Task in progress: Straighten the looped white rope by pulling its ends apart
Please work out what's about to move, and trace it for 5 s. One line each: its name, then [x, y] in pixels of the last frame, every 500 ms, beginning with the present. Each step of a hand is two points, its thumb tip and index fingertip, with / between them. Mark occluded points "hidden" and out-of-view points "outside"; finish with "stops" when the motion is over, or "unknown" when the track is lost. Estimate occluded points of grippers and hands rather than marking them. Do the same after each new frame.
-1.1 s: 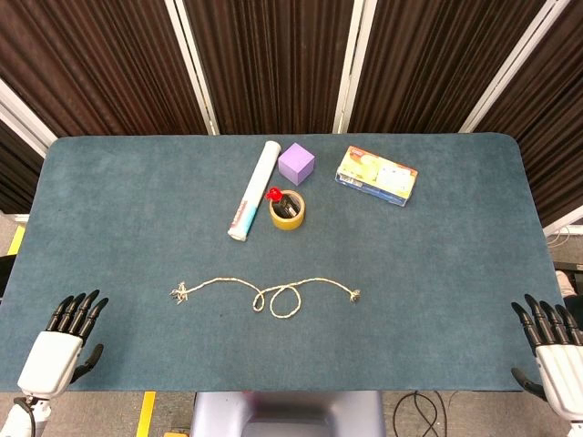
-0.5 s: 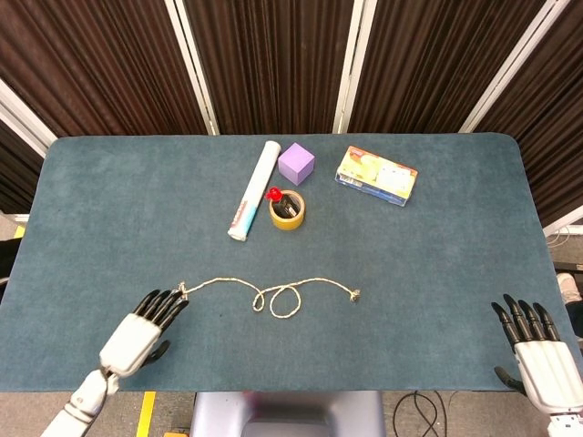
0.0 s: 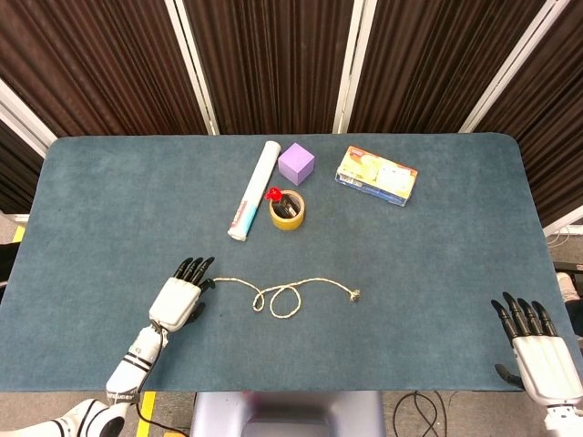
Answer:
left robot hand: [203, 304]/[213, 285] [192, 297]/[197, 283] [186, 295]/[188, 285] [186, 295]/[188, 287] [185, 294]/[187, 286] [179, 292]/[182, 284] [175, 290]/[178, 283] [176, 290]/[179, 283] [175, 290]/[178, 283] [173, 288]/[175, 281] [161, 286]/[163, 278]
right robot hand: [496, 365]/[492, 300] [496, 365]/[491, 301] [496, 365]/[491, 301] [493, 365]/[488, 301] [466, 353]/[457, 298] [388, 314]/[378, 290] [363, 305]/[357, 290] [355, 298]/[352, 286] [349, 294]/[346, 286] [350, 289]/[347, 281] [368, 281]/[365, 272]

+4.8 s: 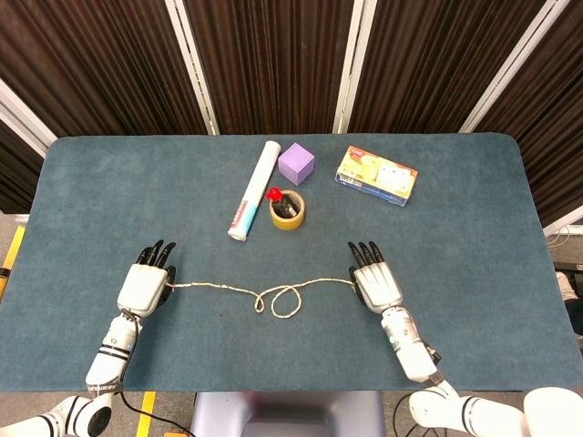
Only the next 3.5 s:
white rope: [263, 292] [268, 286] [279, 283] [292, 283] [300, 282] stops
left robot hand: [169, 287]/[172, 280] [147, 284]/[150, 277] [133, 288]/[135, 280] [134, 295]/[137, 287] [141, 295]/[146, 283] [140, 291]/[148, 279] [119, 287]/[120, 249] [75, 330]/[69, 282]
right robot hand: [355, 286]/[353, 278] [387, 273]/[384, 265] [424, 265]/[422, 257] [450, 267]/[448, 259] [459, 272]/[458, 265] [463, 277]/[461, 252] [473, 283]/[472, 238] [518, 344]/[522, 285]

